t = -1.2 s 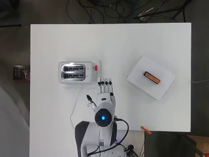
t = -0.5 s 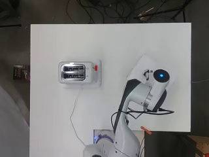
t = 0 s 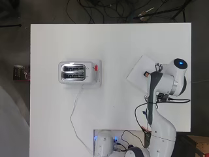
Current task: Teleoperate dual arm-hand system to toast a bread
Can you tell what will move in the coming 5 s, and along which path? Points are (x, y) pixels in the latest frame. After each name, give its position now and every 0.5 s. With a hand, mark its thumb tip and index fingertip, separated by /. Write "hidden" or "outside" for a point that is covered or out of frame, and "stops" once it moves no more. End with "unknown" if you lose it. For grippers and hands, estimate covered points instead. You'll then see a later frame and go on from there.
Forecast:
slice of bread: (152, 78) (135, 70) (117, 61) (100, 53) (79, 61) (74, 68) stops
five-fingered robot hand: (152, 81)/(156, 72) (135, 74)/(139, 65) (119, 66)/(122, 58) (103, 58)/(104, 52) (82, 65)/(82, 58) (78, 71)/(77, 65) (77, 70)/(79, 59) (81, 68)/(88, 52) (98, 61)/(108, 52) (98, 65)/(105, 54) (98, 69)/(102, 56)

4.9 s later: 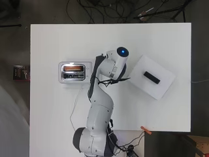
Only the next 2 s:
robot's hand: (103, 57) (106, 60) (105, 64) (105, 61) (102, 59)

